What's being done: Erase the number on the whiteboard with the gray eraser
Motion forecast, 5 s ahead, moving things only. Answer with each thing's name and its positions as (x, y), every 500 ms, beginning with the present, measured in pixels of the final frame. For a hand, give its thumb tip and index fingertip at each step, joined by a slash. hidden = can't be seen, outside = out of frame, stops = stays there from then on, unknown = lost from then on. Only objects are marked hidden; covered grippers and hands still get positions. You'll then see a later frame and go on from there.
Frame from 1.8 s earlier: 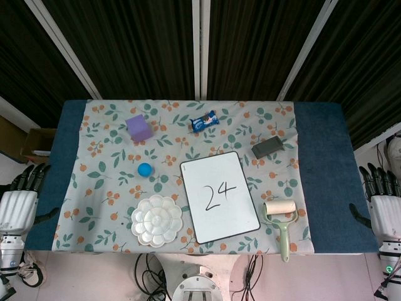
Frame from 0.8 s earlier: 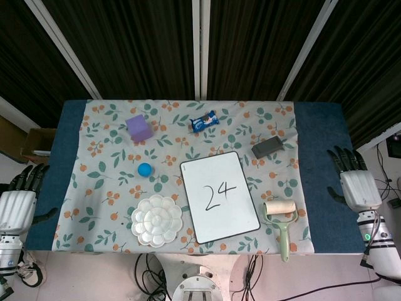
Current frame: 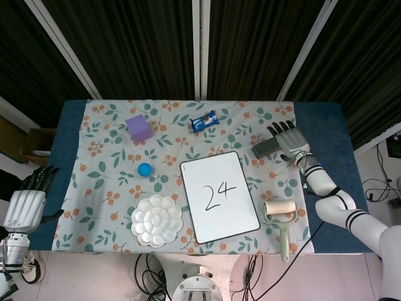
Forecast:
gray eraser: (268, 147) (268, 147) (268, 147) (268, 148) (268, 148) (265, 145) (245, 172) (233, 199) (223, 209) (212, 202) (207, 184)
left robot hand: (64, 211)/(60, 168) (63, 211)/(58, 168) (63, 211)/(59, 168) (63, 211)/(58, 168) (62, 211)/(57, 168) (61, 211)/(56, 168) (59, 212)/(54, 169) (58, 212)/(51, 169) (55, 212)/(48, 169) (52, 213)/(45, 170) (49, 214)/(44, 172)
right robot hand: (281, 156)/(268, 127) (265, 157)/(252, 130) (266, 157)/(254, 135) (266, 158)/(255, 138) (265, 157)/(256, 139) (263, 155)/(254, 137) (245, 182)/(232, 165) (235, 208)/(219, 194) (226, 218)/(208, 206) (215, 211)/(198, 200) (210, 194)/(193, 180)

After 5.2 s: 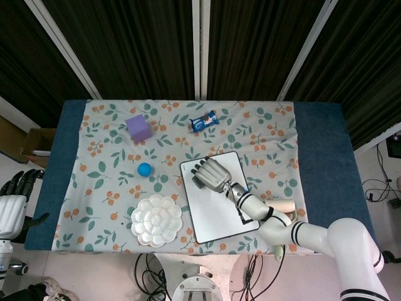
gray eraser: (206, 176) (226, 191) (239, 200) (229, 190) (219, 177) (231, 190) (243, 190) (240, 172) (251, 149) (276, 159) (276, 160)
left robot hand: (48, 214)/(44, 172) (53, 214)/(46, 171) (55, 214)/(49, 170) (52, 214)/(45, 171) (50, 215)/(44, 172) (54, 214)/(48, 171) (56, 213)/(50, 170) (55, 214)/(49, 170) (54, 214)/(48, 171) (59, 214)/(54, 171) (59, 212)/(54, 169)
right robot hand: (209, 185)/(192, 171) (228, 201)/(212, 187) (242, 210)/(226, 195) (231, 200)/(216, 185) (220, 188)/(206, 172) (232, 200)/(217, 184) (243, 200)/(229, 184) (239, 182)/(227, 166) (247, 160)/(239, 141) (273, 169)/(265, 150) (284, 170)/(275, 137)

